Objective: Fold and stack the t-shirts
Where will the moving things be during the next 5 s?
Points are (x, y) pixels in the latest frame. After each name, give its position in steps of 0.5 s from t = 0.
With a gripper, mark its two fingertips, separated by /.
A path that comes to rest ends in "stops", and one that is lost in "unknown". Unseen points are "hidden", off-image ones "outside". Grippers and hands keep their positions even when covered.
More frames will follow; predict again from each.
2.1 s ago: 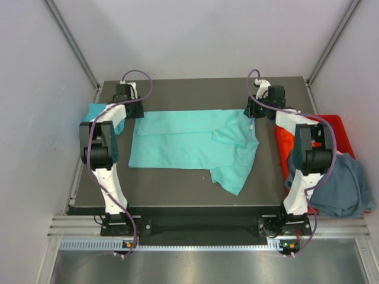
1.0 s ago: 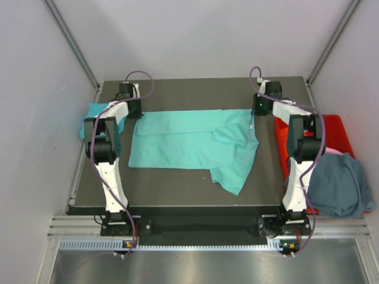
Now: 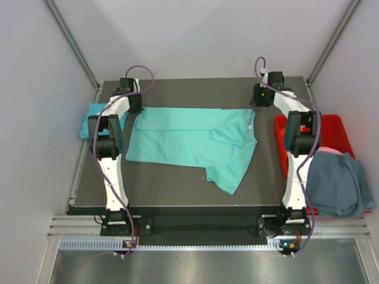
robot's left gripper: (140, 112)/(140, 112) (141, 113)/(141, 113) (141, 112)/(141, 112) (140, 111)/(145, 110) (130, 104)/(141, 103) (127, 129)/(139, 129) (127, 131)/(138, 131) (127, 132)/(138, 131) (126, 132)/(137, 132) (127, 142)/(138, 140) (129, 151)/(138, 148)
robot's right gripper: (251, 105)/(257, 105) (251, 110)/(252, 110) (252, 107)/(252, 107) (251, 103)/(254, 104) (256, 101)/(267, 99) (231, 160)/(236, 150) (231, 176)/(233, 167) (237, 185)/(237, 176) (237, 190)/(237, 184) (236, 180)/(236, 180) (237, 176)/(237, 176)

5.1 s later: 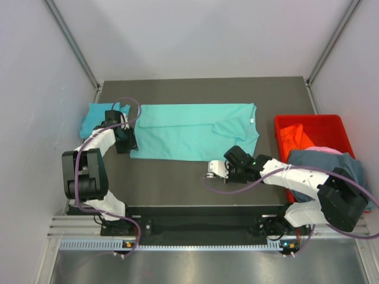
mint green t-shirt: (199, 135) (199, 135) (199, 135) (197, 132) (196, 127) (196, 125) (197, 124) stops
robot's left gripper: (130, 152)/(138, 150) (130, 158)/(138, 156) (134, 159)/(135, 158) (134, 148)/(134, 148) (135, 139)/(135, 139) (136, 129)/(136, 129) (136, 121)/(136, 121) (139, 120)/(139, 120) (138, 116)/(138, 116) (130, 122)/(143, 118) (130, 132)/(143, 128)
robot's right gripper: (237, 175)/(237, 175) (234, 172)/(234, 172) (234, 172)/(234, 172) (241, 153)/(241, 153) (248, 133)/(248, 133) (248, 117)/(248, 117) (245, 110)/(245, 110) (242, 104)/(242, 104) (243, 106)/(243, 105) (243, 104)/(255, 97) (241, 122)/(252, 118)

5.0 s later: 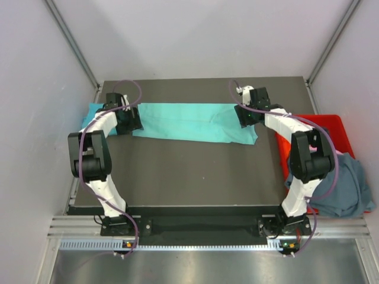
robot's left gripper: (130, 133)/(143, 129) (131, 134)/(141, 130) (134, 132)/(138, 131) (138, 135)/(138, 135) (142, 141)/(142, 141) (152, 148)/(152, 148) (166, 155)/(166, 155) (163, 150)/(173, 152) (152, 144)/(163, 147) (140, 141)/(151, 142) (141, 138)/(146, 138)
robot's right gripper: (242, 123)/(253, 119) (242, 128)/(252, 125) (242, 129)/(252, 126) (247, 129)/(248, 129) (245, 117)/(245, 117) (241, 104)/(241, 104) (240, 97)/(240, 97) (239, 103)/(250, 101) (238, 110)/(247, 111) (244, 109)/(251, 113) (244, 108)/(246, 110)

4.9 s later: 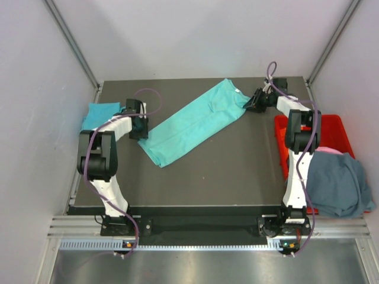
mint green t-shirt: (194, 123) (196, 122) (201, 126) (204, 131) (208, 134) (211, 136) stops
robot's left gripper: (139, 139)/(146, 139) (146, 139)/(146, 139) (158, 155)/(158, 155) (169, 165)/(169, 165) (180, 172)/(180, 172) (192, 179)/(192, 179) (193, 176)/(200, 182) (185, 167)/(195, 173) (178, 165)/(187, 165) (182, 170)/(189, 168) (187, 166)/(192, 165)
robot's right gripper: (244, 108)/(246, 110) (245, 106)/(245, 106) (244, 100)/(244, 100) (233, 95)/(233, 95) (232, 95)/(232, 95) (233, 95)/(233, 95) (229, 91)/(237, 93) (236, 102)/(245, 104) (233, 150)/(240, 154) (235, 165)/(242, 169) (232, 162)/(236, 164)

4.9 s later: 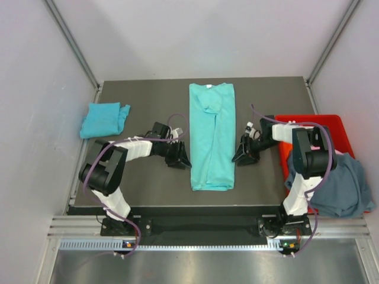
mint green t-shirt: (212, 136) (212, 136) (212, 136) (212, 135) (213, 134) (213, 134) (213, 134) (213, 134) (212, 134) (213, 132) (213, 126)
robot's left gripper: (185, 168)/(191, 166) (190, 163)/(192, 163) (192, 161)/(192, 161) (192, 159)/(194, 158) (183, 167)/(190, 165) (190, 172)/(196, 171) (195, 176)/(197, 176) (196, 177)/(196, 177) (195, 179)/(196, 179) (196, 178)/(196, 178) (198, 160)/(198, 160)
robot's right gripper: (233, 162)/(238, 165) (233, 160)/(235, 162) (232, 157)/(232, 157) (231, 152)/(233, 154) (235, 164)/(242, 168) (229, 170)/(236, 173) (232, 173)/(235, 175) (231, 174)/(234, 176) (228, 176)/(230, 177) (229, 175)/(229, 175) (231, 159)/(231, 159)

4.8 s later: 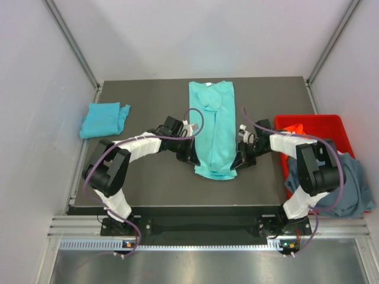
mint green t-shirt: (213, 130) (213, 121) (213, 115) (214, 112) (215, 110) stops
robot's left gripper: (200, 165)/(200, 165) (197, 149)/(197, 149) (197, 139)/(197, 139) (198, 115)/(198, 115) (197, 119)/(197, 119) (197, 115)/(197, 115) (196, 112)/(196, 112) (196, 108)/(196, 108) (184, 105)/(194, 106) (185, 129)/(196, 127) (188, 129)/(198, 126)
robot's right gripper: (231, 169)/(231, 169) (233, 146)/(233, 146) (231, 128)/(231, 128) (232, 119)/(232, 119) (230, 106)/(230, 106) (229, 104)/(229, 104) (226, 104)/(226, 104) (224, 103)/(224, 103) (234, 103)/(238, 104) (236, 117)/(240, 118) (236, 126)/(241, 127)

